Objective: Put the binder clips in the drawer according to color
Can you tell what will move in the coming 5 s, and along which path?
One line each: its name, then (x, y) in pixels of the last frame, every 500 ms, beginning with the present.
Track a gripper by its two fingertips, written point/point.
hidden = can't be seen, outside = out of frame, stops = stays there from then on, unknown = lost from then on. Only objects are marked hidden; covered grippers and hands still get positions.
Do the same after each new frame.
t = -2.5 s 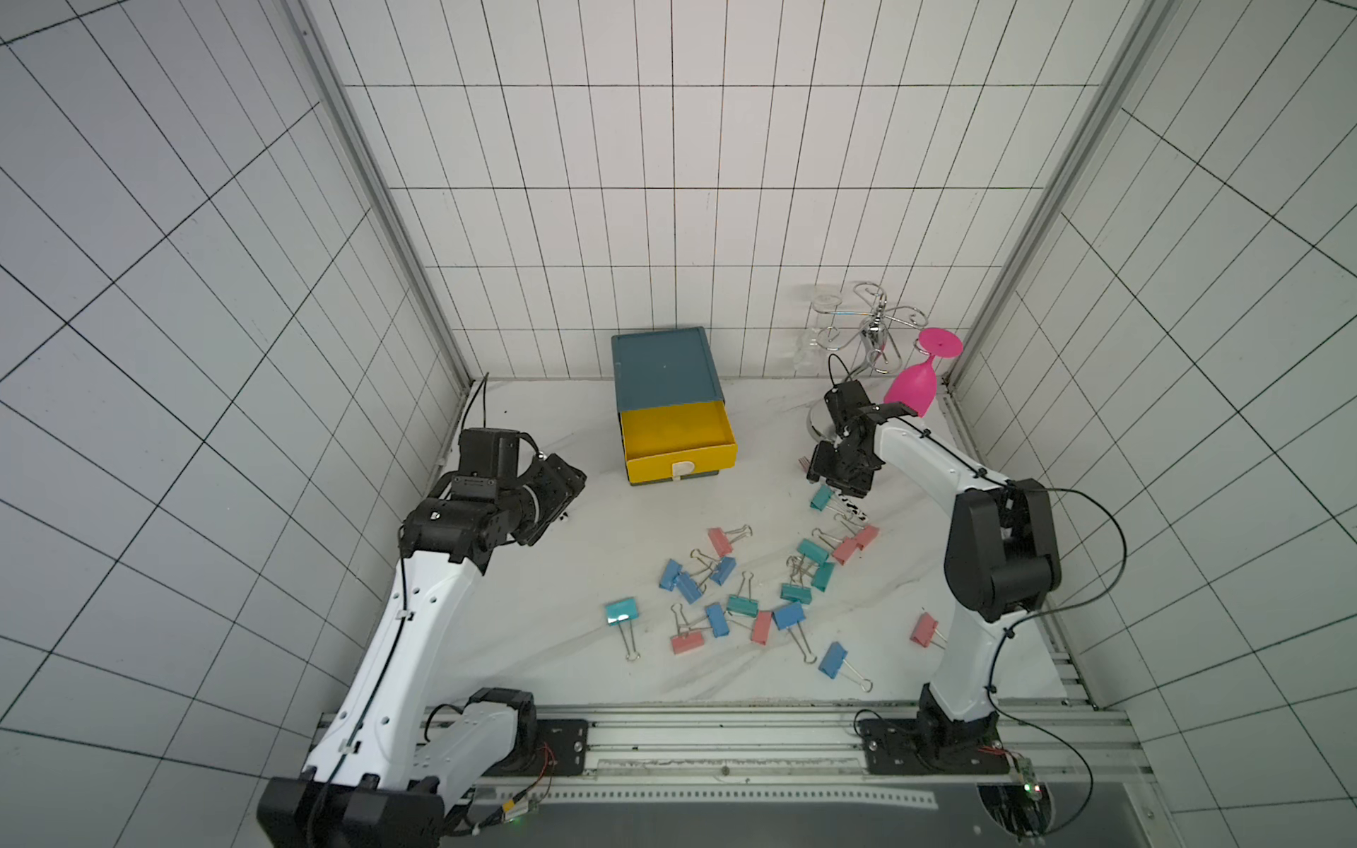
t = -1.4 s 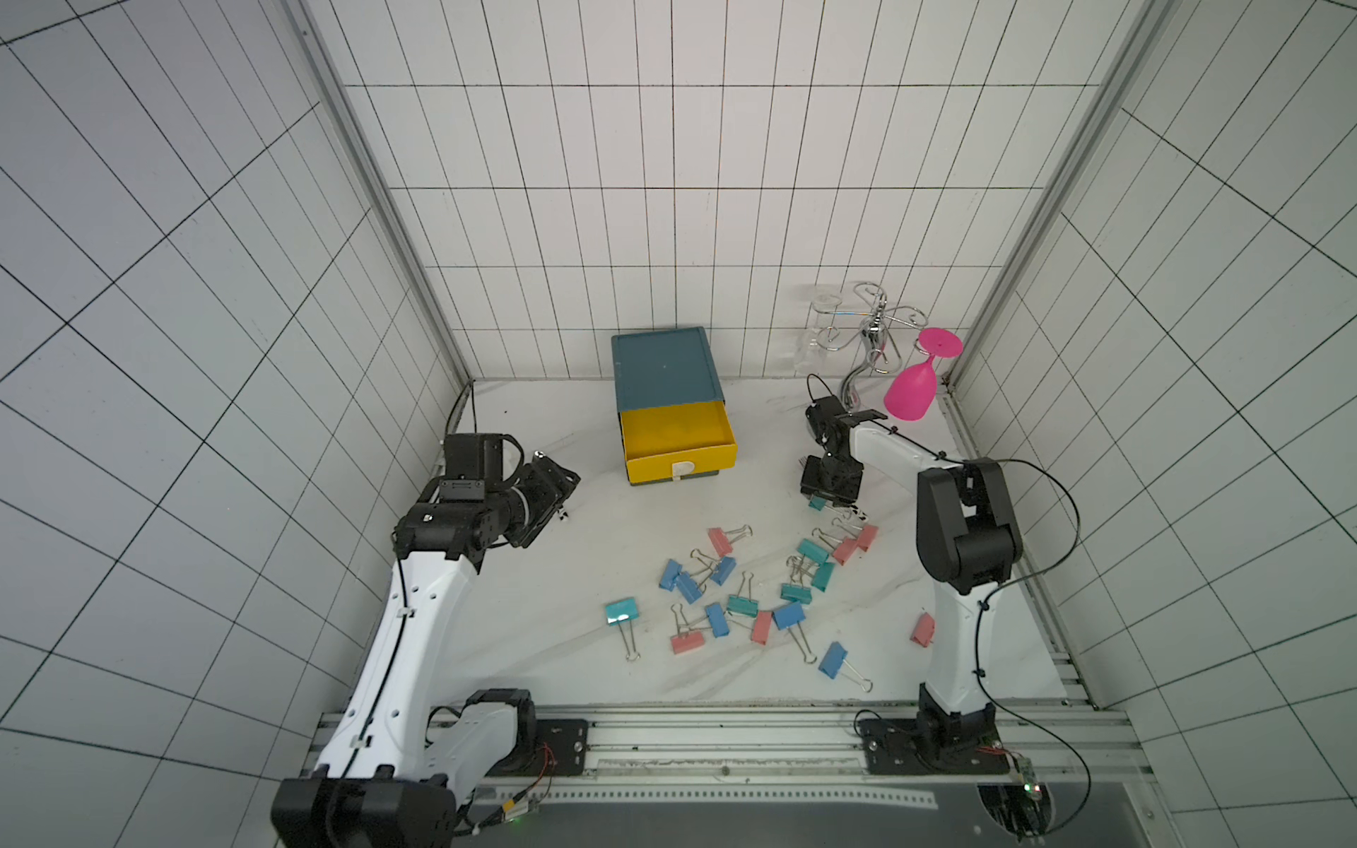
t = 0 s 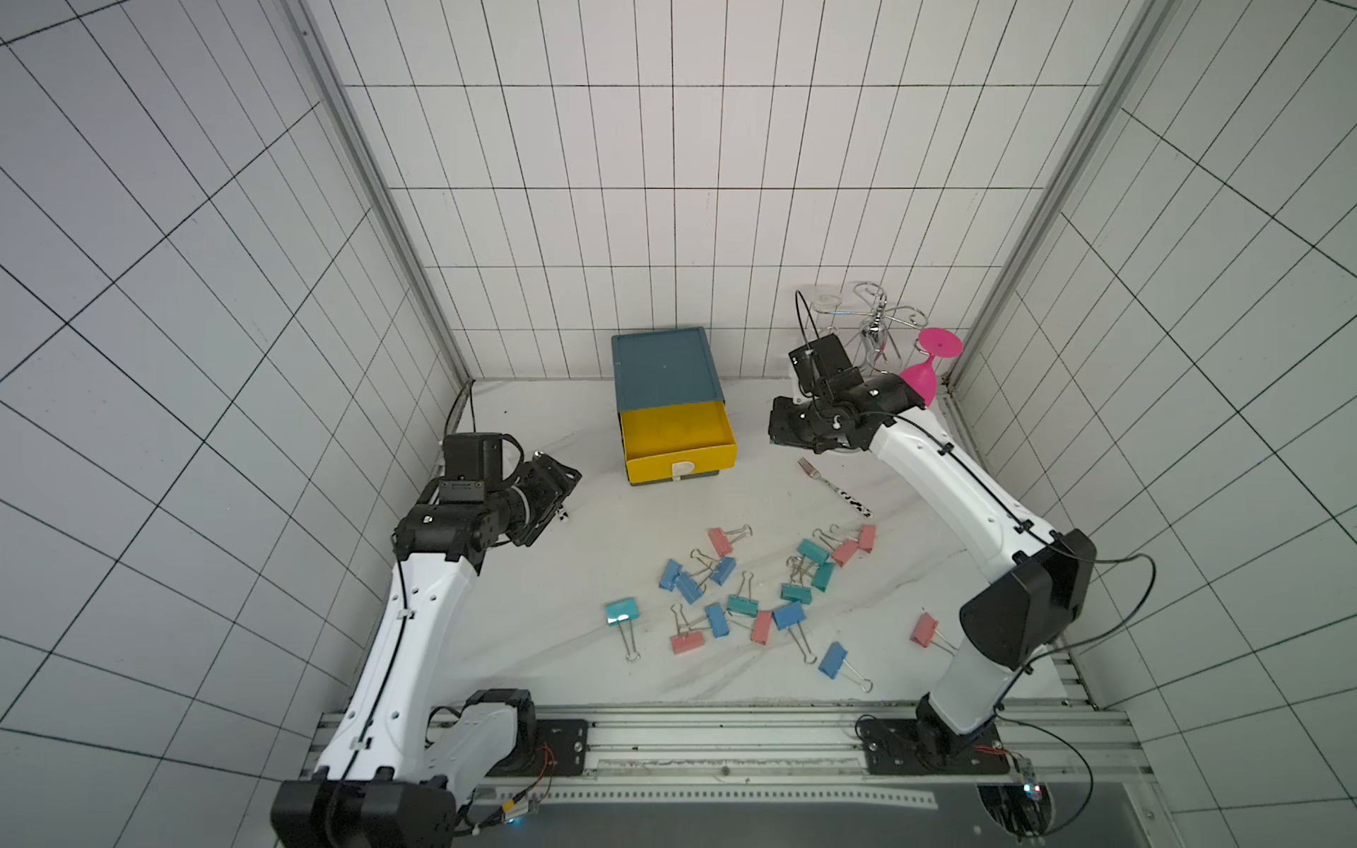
teal binder clip: (812, 553) (812, 553) (812, 553) (812, 553) (812, 553) (812, 553) (812, 553) (812, 556) (813, 546) (819, 512) (816, 501)
teal binder clip: (795, 589) (795, 589) (795, 589) (795, 589) (795, 589) (795, 589) (795, 589) (793, 588) (793, 578) (806, 548) (809, 537)
robot's left gripper: (553, 510)/(578, 475) (553, 513)/(579, 478) (553, 515)/(580, 481) (561, 571)/(587, 536) (567, 576)/(594, 542) (564, 575)/(592, 541) (564, 572)/(592, 539) (561, 570)/(589, 538) (560, 570)/(588, 537) (559, 569)/(587, 536) (556, 551)/(583, 518)
robot's right gripper: (771, 430)/(783, 432) (688, 409)/(701, 409) (690, 413)/(720, 412) (795, 497)/(830, 504) (809, 537)/(845, 551) (800, 525)/(834, 542) (800, 530)/(834, 548) (804, 544)/(835, 561) (804, 545)/(828, 559) (809, 499)/(836, 508) (802, 482)/(832, 484)

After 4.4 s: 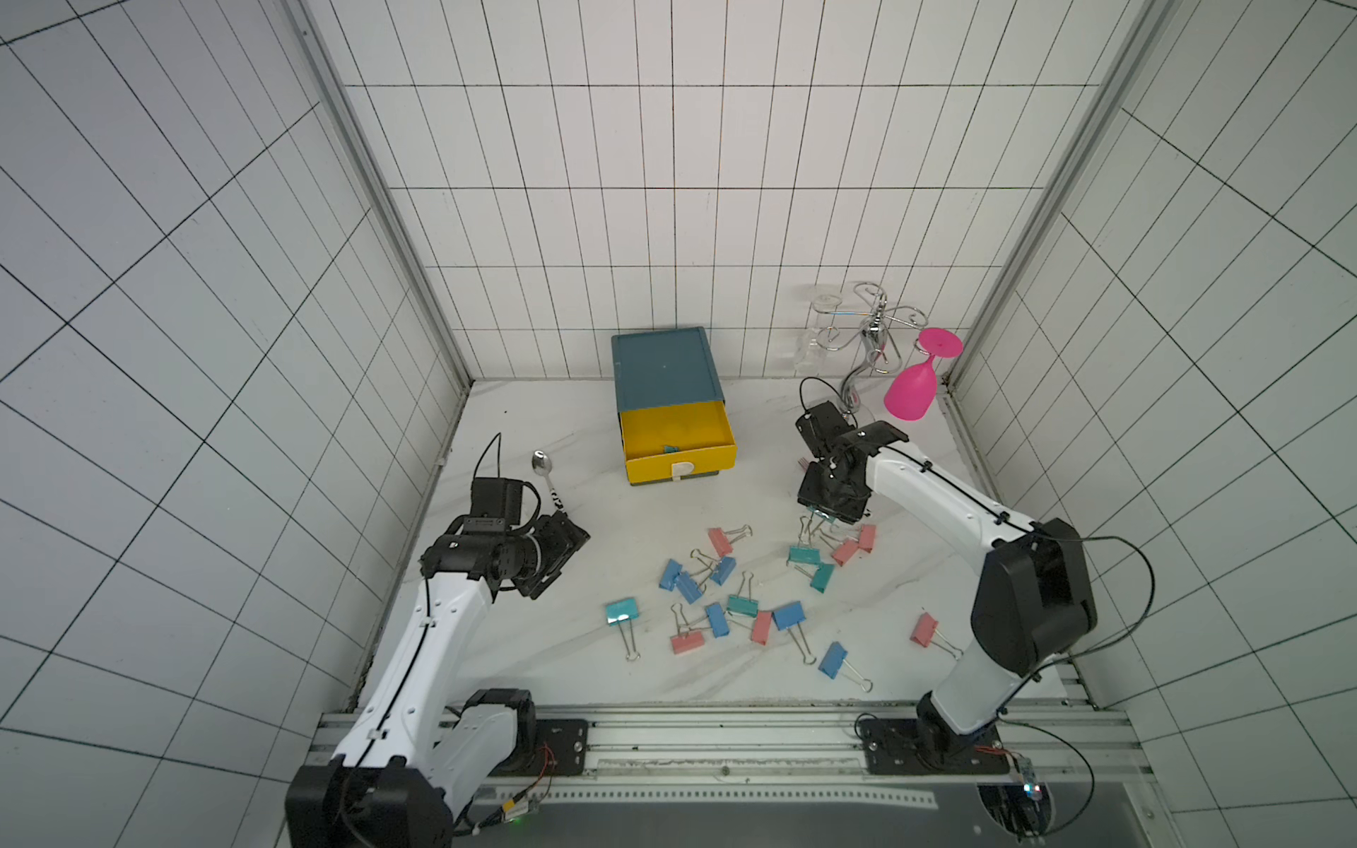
teal binder clip: (818, 515) (821, 500) (797, 503) (778, 504) (779, 502) (780, 497) (795, 486) (798, 480) (783, 481) (793, 473) (804, 455)
teal binder clip: (804, 551) (814, 536) (787, 541) (765, 545) (761, 544) (760, 540) (774, 526) (781, 520) (770, 524) (763, 522) (758, 549)
robot's left gripper: (559, 570)/(587, 536) (556, 556)/(583, 523) (622, 528)/(651, 510) (693, 530)/(728, 525) (726, 533)/(762, 533) (746, 544)/(769, 544) (748, 547)/(759, 547) (732, 531)/(764, 529) (756, 533)/(786, 532) (760, 530)/(770, 529) (742, 545)/(755, 544)
robot's right gripper: (810, 503)/(836, 514) (808, 485)/(837, 489) (786, 480)/(814, 485) (766, 485)/(792, 498) (767, 484)/(792, 498) (769, 478)/(793, 493) (795, 462)/(818, 479) (786, 464)/(809, 481) (774, 460)/(797, 477) (778, 458)/(800, 475) (805, 445)/(827, 462)

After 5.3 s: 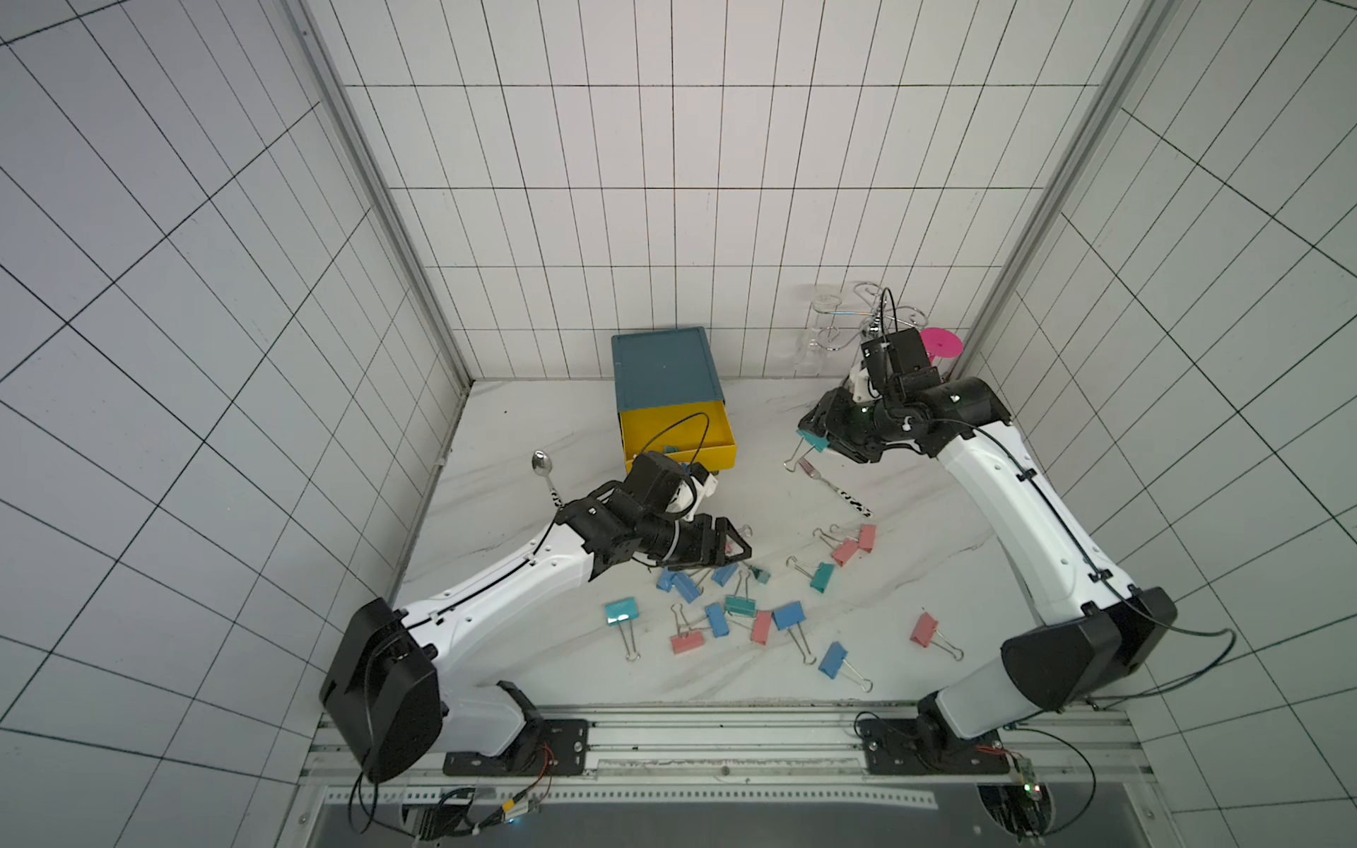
teal binder clip: (810, 443) (732, 409) (702, 407) (698, 428) stops
teal binder clip: (621, 617) (621, 617) (621, 617) (621, 617) (621, 617) (621, 617) (621, 617) (619, 621) (607, 554) (621, 447) (640, 429)
robot's left gripper: (717, 556)/(749, 552) (636, 527)/(670, 519) (575, 536)/(610, 518) (562, 554)/(601, 534) (563, 579)/(602, 557) (566, 585)/(610, 565) (587, 609)/(633, 596) (601, 613)/(634, 603) (593, 571)/(621, 560) (599, 430)/(624, 414) (624, 400)/(644, 381)
robot's right gripper: (801, 425)/(824, 441) (724, 389)/(747, 401) (693, 390)/(716, 402) (690, 388)/(723, 403) (758, 430)/(799, 436) (810, 521)/(858, 528) (814, 532)/(862, 536) (819, 516)/(866, 522) (819, 509)/(863, 516) (811, 500)/(852, 509) (814, 496)/(855, 506)

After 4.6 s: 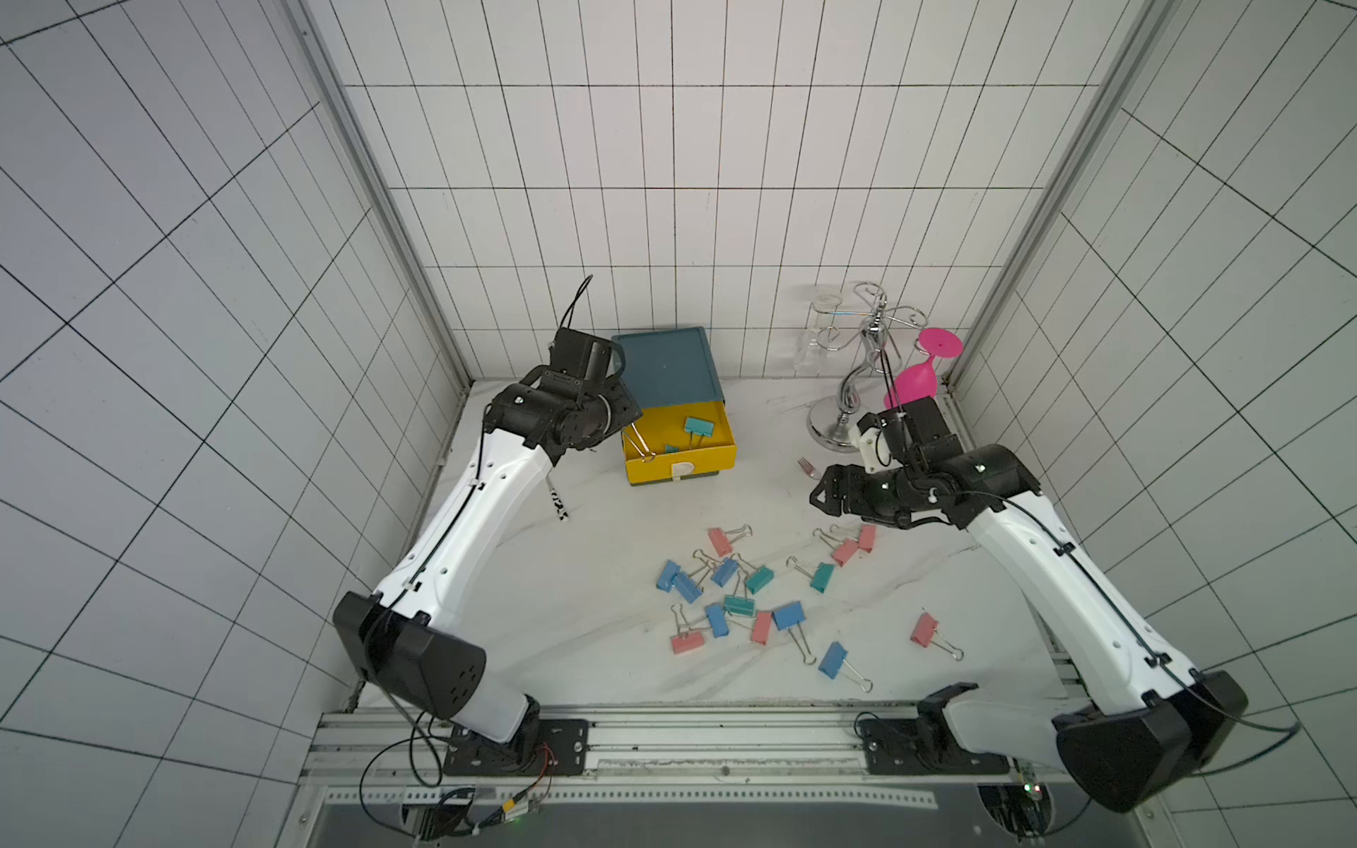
teal binder clip: (818, 575) (818, 575) (818, 575) (818, 575) (817, 575) (807, 572) (778, 559) (778, 558) (788, 570) (799, 585) (803, 585)
robot's left gripper: (608, 419)/(633, 403) (625, 402)/(645, 382) (623, 407)/(654, 377) (579, 467)/(615, 439) (554, 541)/(590, 510) (557, 540)/(593, 510) (555, 540)/(592, 509) (560, 539)/(595, 508) (558, 548)/(593, 516) (565, 551)/(599, 519) (561, 560)/(594, 527)
robot's right gripper: (812, 499)/(853, 508) (815, 496)/(856, 506) (815, 495)/(856, 506) (802, 545)/(843, 552) (801, 567)/(841, 580) (784, 565)/(820, 581) (757, 549)/(790, 563) (777, 543)/(805, 546) (783, 549)/(803, 550) (799, 576)/(821, 578) (789, 585)/(825, 587)

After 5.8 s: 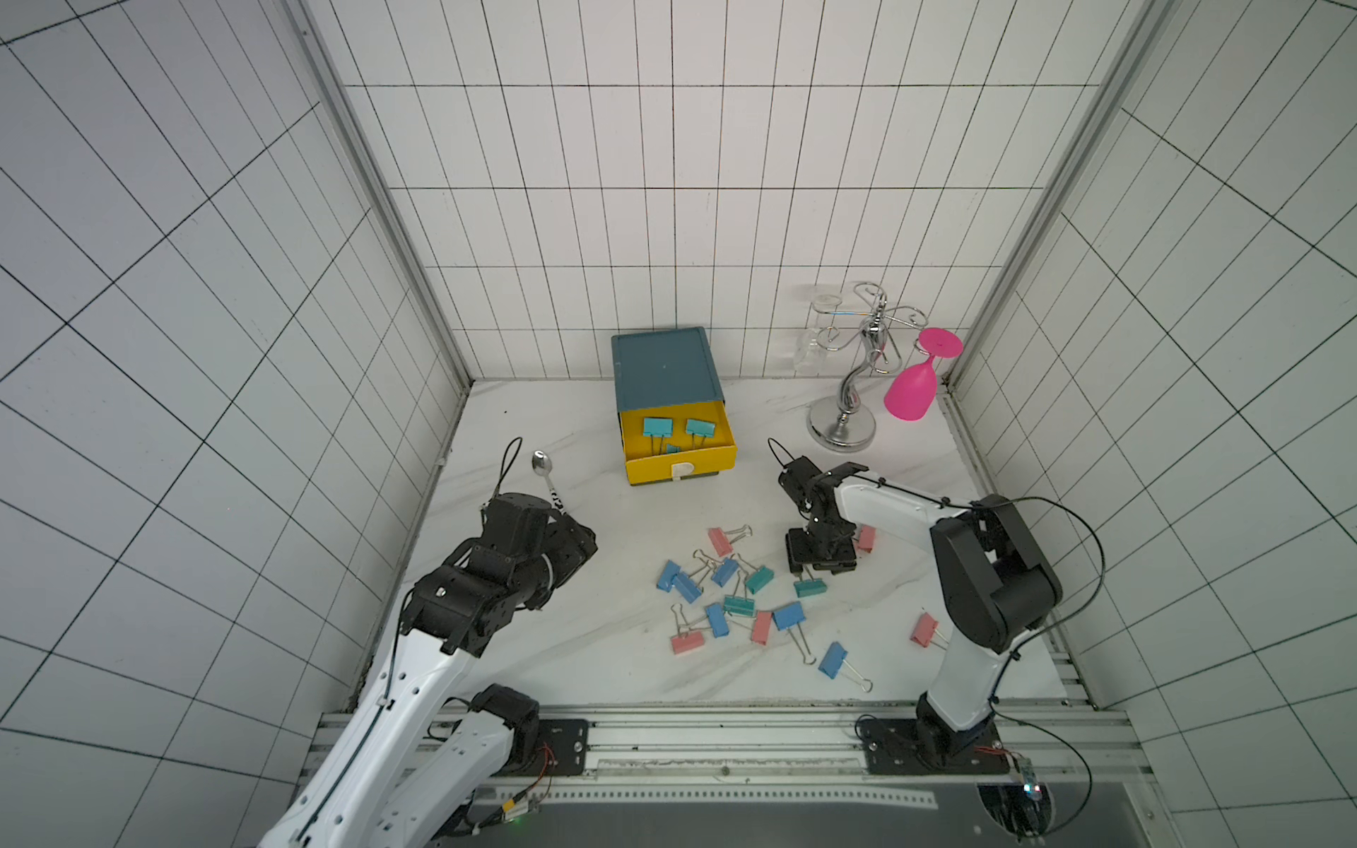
teal binder clip: (810, 585) (810, 585) (810, 585) hidden hidden hidden (687, 441) stops
robot's right gripper: (798, 573)/(833, 572) (794, 579)/(835, 579) (795, 593)/(829, 591) (795, 574)/(821, 573) (754, 447)/(780, 447) (689, 423)/(713, 422) (664, 429)/(703, 425) (735, 493)/(773, 485) (755, 589)/(792, 578) (746, 583)/(780, 569) (743, 584)/(771, 569)

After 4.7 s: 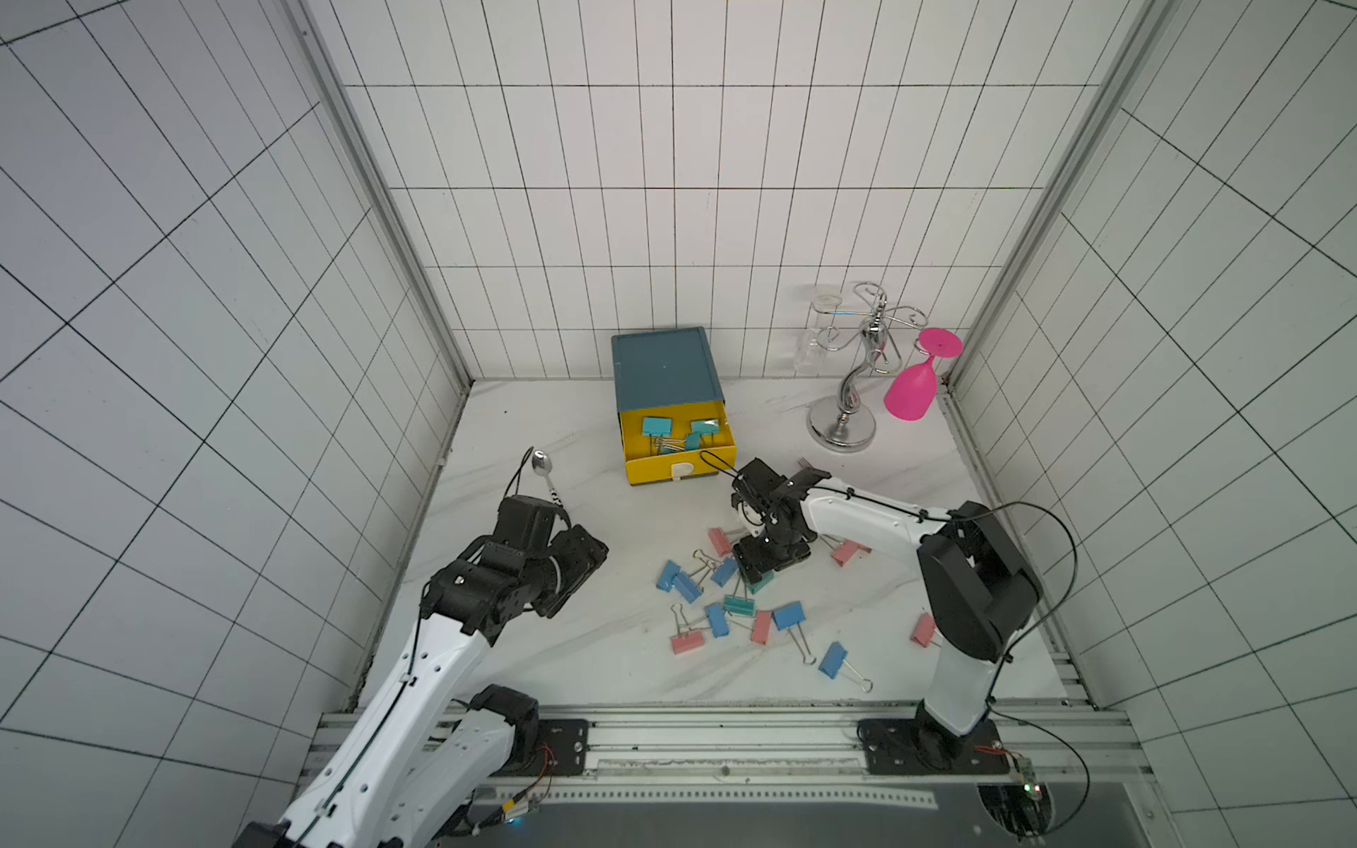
teal binder clip: (757, 577) (757, 577) hidden hidden hidden (681, 443) stops
robot's left gripper: (575, 583)/(606, 549) (575, 583)/(606, 549) (575, 583)/(606, 550) (577, 569)/(608, 536) (582, 537)/(613, 505) (580, 537)/(612, 504) (577, 536)/(609, 503) (581, 569)/(612, 536) (583, 582)/(614, 548) stops
robot's right gripper: (743, 580)/(776, 564) (743, 585)/(770, 571) (753, 590)/(776, 578) (770, 566)/(795, 557) (738, 427)/(765, 422) (687, 404)/(727, 397) (748, 465)/(785, 455) (780, 555)/(813, 550) (746, 600)/(779, 592) (727, 593)/(769, 593) (718, 596)/(754, 601)

